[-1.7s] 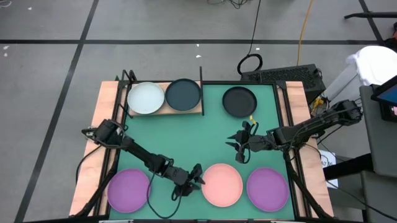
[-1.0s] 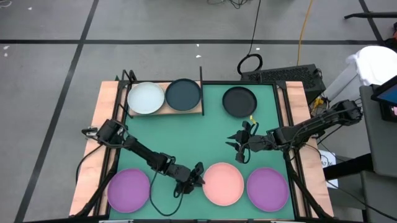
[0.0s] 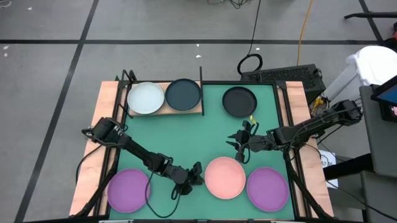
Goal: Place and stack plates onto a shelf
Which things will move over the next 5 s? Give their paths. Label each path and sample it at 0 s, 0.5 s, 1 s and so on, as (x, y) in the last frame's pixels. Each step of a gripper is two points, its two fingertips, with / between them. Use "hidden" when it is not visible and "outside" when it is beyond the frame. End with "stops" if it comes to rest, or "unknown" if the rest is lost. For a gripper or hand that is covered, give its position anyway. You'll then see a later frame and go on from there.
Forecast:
pink plate: (225, 178) (225, 178) (225, 178) (226, 177) (226, 177) (226, 177) (226, 173) (223, 165) (211, 158) (196, 145) (175, 127)
robot's left gripper: (205, 181)/(202, 184) (209, 180)/(202, 184) (209, 181)/(204, 184) (208, 178)/(205, 179) (209, 180)/(203, 182) (210, 178)/(204, 179) (209, 177)/(209, 177) (207, 173)/(207, 173) (197, 168)/(197, 168) (184, 159)/(184, 160) (166, 139)/(166, 140)

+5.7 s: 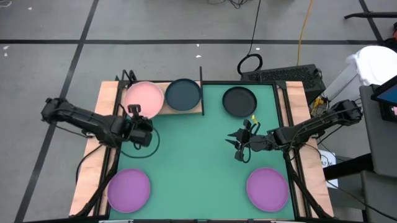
purple plate: (267, 189) (267, 189) (267, 189) (267, 189) (267, 189) (267, 189) (267, 188) (267, 188) (265, 182) (249, 164) (220, 139)
robot's left gripper: (146, 118)/(146, 119) (149, 110)/(149, 111) (149, 107)/(150, 109) (147, 104)/(149, 109) (150, 104)/(152, 110) (153, 109)/(156, 116) (157, 117)/(159, 124) (162, 120)/(164, 127) (161, 128)/(163, 136) (161, 138)/(162, 146) (158, 143)/(158, 151)
robot's right gripper: (225, 139)/(226, 135) (225, 141)/(226, 137) (222, 148)/(223, 143) (232, 163)/(232, 159) (240, 190)/(242, 187) (248, 204)/(250, 200) (251, 210)/(256, 204) (254, 206)/(256, 203) (254, 202)/(254, 202) (246, 186)/(246, 186) (225, 159)/(225, 159)

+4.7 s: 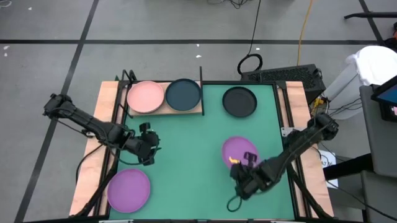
purple plate: (240, 155) (206, 129) (188, 106) (179, 90) (181, 88) (183, 90) (183, 92) (183, 93) stops
robot's left gripper: (161, 140)/(161, 148) (156, 145)/(156, 152) (154, 150)/(154, 158) stops
robot's right gripper: (238, 174)/(238, 174) (212, 150)/(212, 150) (193, 128)/(193, 128) (183, 110)/(183, 110) (184, 106)/(184, 106) (185, 108)/(185, 108) (187, 109)/(187, 109) (188, 109)/(188, 108) (189, 108)/(189, 108) (188, 108)/(188, 103) (193, 119)/(193, 114)

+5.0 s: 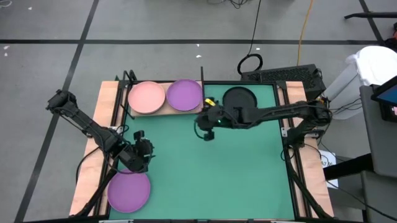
purple plate: (128, 190) (128, 190) (128, 190) (128, 190) (129, 189) (134, 182) (144, 171) (153, 161) (154, 139) (154, 115) (150, 97)
robot's left gripper: (154, 148)/(155, 156) (150, 156)/(151, 164) (143, 169)/(143, 176) (141, 167)/(140, 176) (137, 165)/(135, 173) (136, 169)/(136, 171) (145, 164)/(145, 165) (150, 145)/(150, 145) (149, 121)/(149, 121) (141, 99)/(141, 99) (133, 82)/(134, 83)
robot's right gripper: (193, 119)/(193, 114) (214, 133)/(215, 129) (224, 131)/(225, 127) stops

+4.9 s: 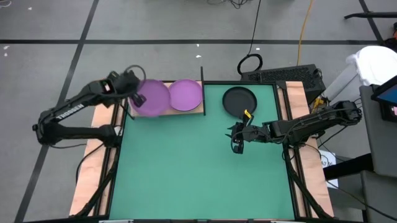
robot's left gripper: (135, 86)/(135, 86) (132, 79)/(132, 79) (134, 80)/(134, 80) (134, 81)/(135, 81) (134, 80)/(135, 81) (140, 89)/(141, 90) (154, 96)/(155, 98) (161, 114)/(162, 116) (166, 124)/(167, 126) stops
robot's right gripper: (225, 134)/(226, 129) (225, 134)/(226, 129) (225, 134)/(226, 129) (225, 134)/(226, 129) (225, 134)/(226, 129) (225, 133)/(226, 128) (227, 122)/(229, 118) (228, 120)/(229, 116) (230, 119)/(232, 113) (233, 119)/(236, 114) (233, 118)/(233, 118)

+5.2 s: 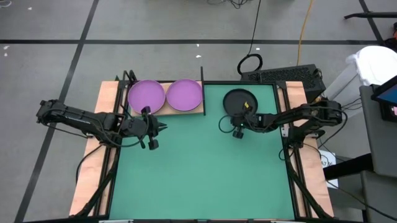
black plate: (240, 104) (236, 103) (230, 90) (213, 83) (194, 79) (177, 81) (179, 79) (178, 84) (181, 89) (183, 90) (185, 91)
robot's left gripper: (167, 125)/(167, 127) (167, 125)/(167, 127) (165, 125)/(166, 127) (162, 126)/(162, 128) (155, 125)/(155, 127) stops
robot's right gripper: (233, 118)/(233, 118) (230, 118)/(230, 118) (222, 109)/(222, 109) (213, 101)/(213, 101) (191, 100)/(191, 100) (177, 102)/(177, 102) (177, 98)/(177, 98) (177, 101)/(177, 101) (181, 104)/(181, 104) (182, 108)/(182, 108) (186, 108)/(186, 108)

